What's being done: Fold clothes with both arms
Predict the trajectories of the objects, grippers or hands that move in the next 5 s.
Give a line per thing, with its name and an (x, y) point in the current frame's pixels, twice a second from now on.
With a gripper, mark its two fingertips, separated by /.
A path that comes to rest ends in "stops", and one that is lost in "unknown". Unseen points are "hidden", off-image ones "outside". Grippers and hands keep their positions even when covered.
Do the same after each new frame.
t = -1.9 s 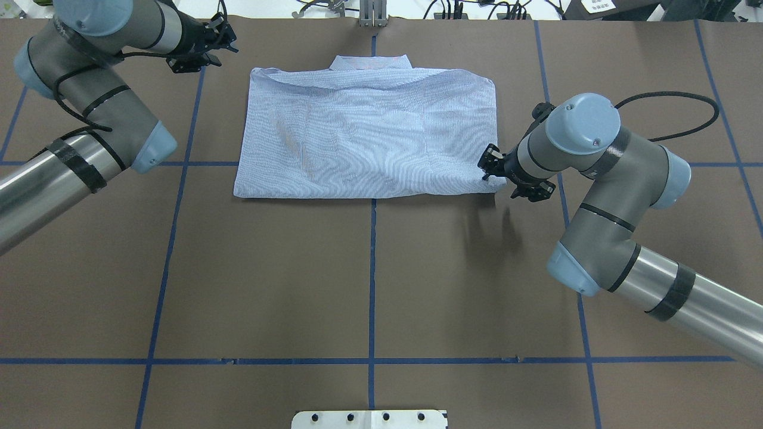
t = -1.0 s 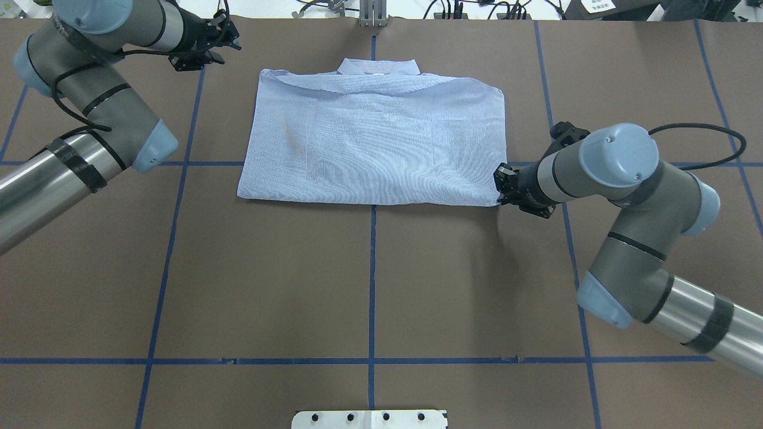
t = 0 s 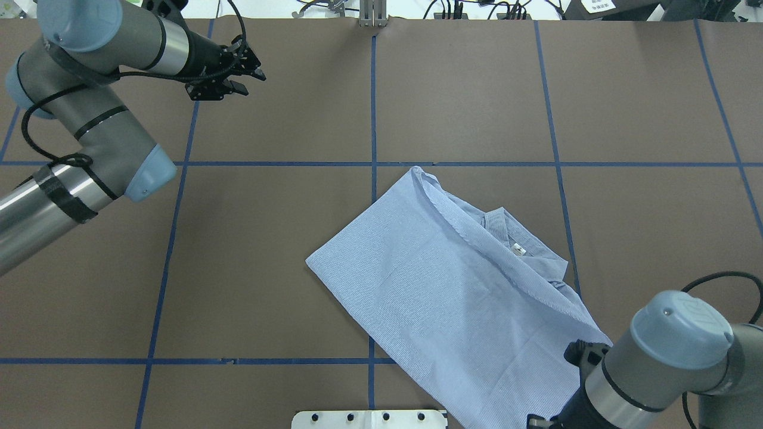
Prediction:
light blue striped shirt: (461, 305) (464, 306) (464, 306) (464, 306) (464, 306) (462, 302) (460, 295) (429, 265) (396, 223) (385, 210) (385, 210)
robot's left gripper: (247, 91)/(263, 77) (266, 176)/(285, 160) (294, 260)/(317, 239) (306, 287)/(328, 266) (315, 288)/(338, 267) (321, 284)/(339, 267) (323, 255)/(323, 255) (316, 158)/(316, 158) (308, 97)/(309, 97) (293, 92)/(313, 80) (279, 97)/(299, 85)
robot's right gripper: outside outside (514, 244)/(554, 283) (522, 202)/(559, 239) (520, 195)/(555, 230) (512, 199)/(547, 233) (509, 203)/(545, 236) (508, 203)/(543, 236) (488, 212)/(524, 244) (456, 236)/(493, 265) (448, 276)/(490, 294)

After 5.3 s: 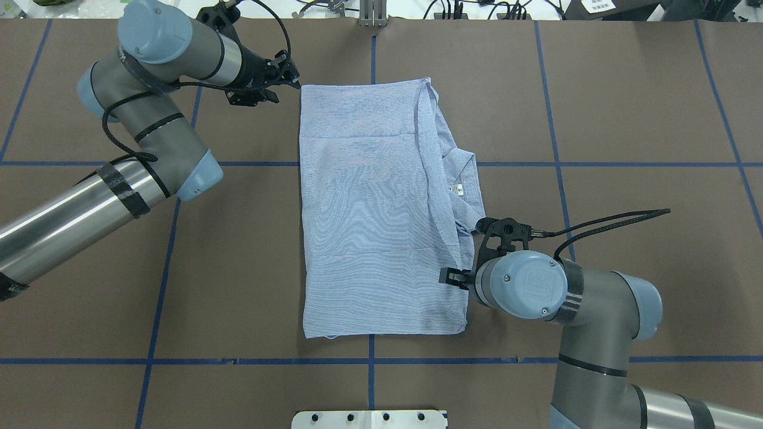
robot's left gripper: (277, 98)/(297, 85) (276, 99)/(296, 86) (275, 99)/(295, 86) (263, 104)/(283, 91) (252, 106)/(272, 93) (249, 107)/(269, 94) (250, 104)/(270, 90) stops
robot's right gripper: (455, 279)/(499, 287) (485, 239)/(530, 242) (481, 230)/(526, 238) (461, 241)/(506, 252) (461, 220)/(505, 222) (485, 184)/(528, 182) (480, 172)/(524, 176) (461, 203)/(499, 231) (446, 257)/(474, 297) (443, 290)/(471, 329) (443, 303)/(471, 341)

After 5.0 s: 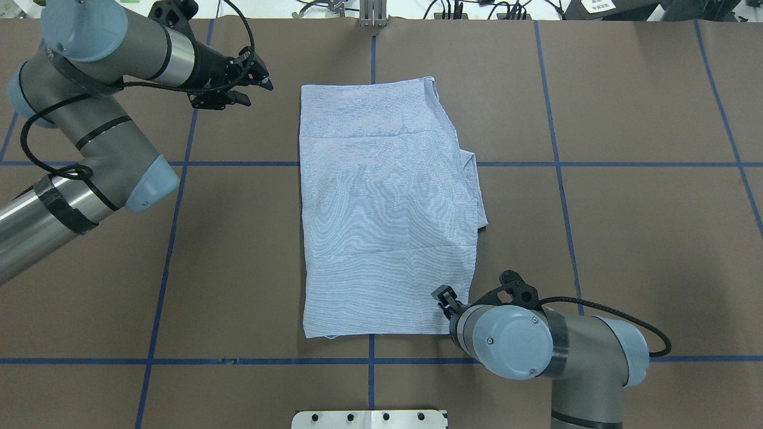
light blue striped shirt: (385, 210) (385, 210) (385, 210) (385, 210) (386, 213) (386, 215) (386, 216) (387, 216) (387, 217) (390, 227) (396, 248)
robot's left gripper: (249, 101)/(270, 86) (248, 101)/(269, 86) (246, 101)/(267, 87) (241, 114)/(261, 98) (262, 221)/(282, 203) (286, 314)/(306, 298) (294, 343)/(311, 329) (299, 349)/(313, 338) (311, 339)/(311, 339) (311, 335)/(311, 335) (312, 356)/(312, 356)
robot's right gripper: (443, 304)/(471, 341) (445, 308)/(468, 339) (454, 314)/(458, 319) (454, 313)/(455, 314) (452, 321)/(453, 322) (453, 326)/(454, 327) (453, 326)/(454, 328) (453, 327)/(454, 328) (453, 328)/(454, 329) (453, 335)/(454, 336) (474, 360)/(475, 361)

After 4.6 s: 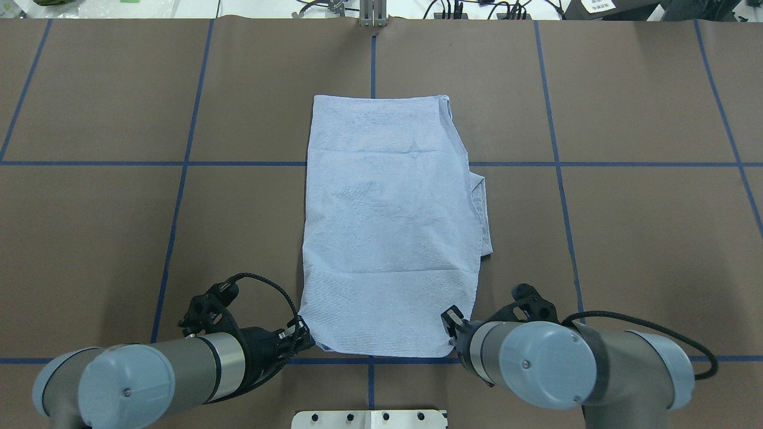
light blue striped shirt: (391, 229) (397, 253) (399, 242) (399, 225) (399, 208) (395, 196) stops
robot's left gripper: (310, 339)/(311, 339) (312, 354)/(312, 354) (311, 260)/(311, 260) (314, 187)/(314, 187) (321, 152)/(321, 152) (301, 111)/(317, 99) (276, 91)/(303, 72) (198, 95)/(229, 90) (61, 84)/(91, 94) outside outside
robot's right gripper: (455, 340)/(456, 342) (478, 354)/(479, 356) (475, 264)/(476, 265) (478, 201)/(479, 202) (461, 170)/(462, 171) (454, 123)/(471, 138) (461, 93)/(495, 119) (526, 81)/(567, 98) (623, 82)/(665, 89) (712, 118)/(756, 119) outside

